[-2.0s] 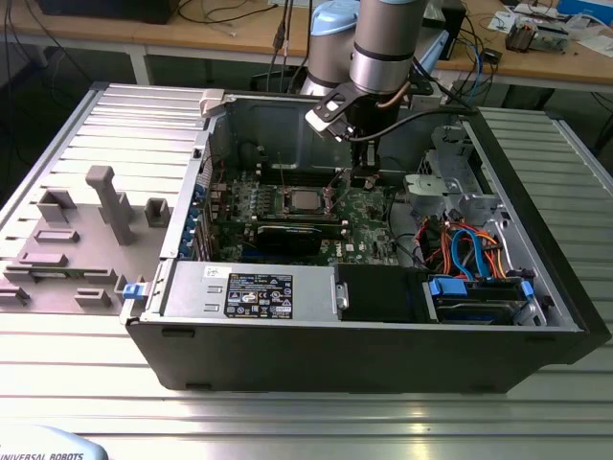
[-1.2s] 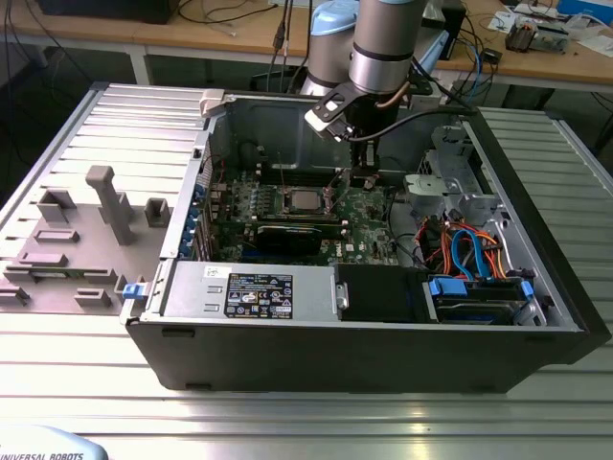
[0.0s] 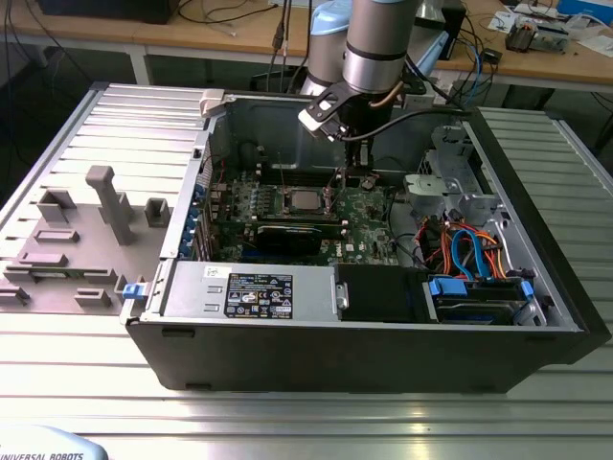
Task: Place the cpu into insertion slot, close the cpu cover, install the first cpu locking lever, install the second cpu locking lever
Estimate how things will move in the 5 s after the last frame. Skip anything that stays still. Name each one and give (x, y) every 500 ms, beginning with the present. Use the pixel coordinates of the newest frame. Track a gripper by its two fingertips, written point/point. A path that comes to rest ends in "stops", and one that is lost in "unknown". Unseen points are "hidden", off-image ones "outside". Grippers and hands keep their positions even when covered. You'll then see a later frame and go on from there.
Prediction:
metal CPU socket cover: (334, 186) (333, 186) (332, 186) (331, 186) (330, 185) (329, 185) (329, 185) (319, 191) (310, 196) stops
gripper: (351, 185)/(351, 185) (349, 185)/(349, 185) (346, 185)/(346, 185) (345, 185)/(345, 185) (344, 185)/(344, 185) (343, 185)/(343, 185) (342, 185)/(342, 185) (335, 185)/(335, 185) (333, 185)/(333, 185) (325, 188)/(325, 188) (316, 189)/(316, 189)

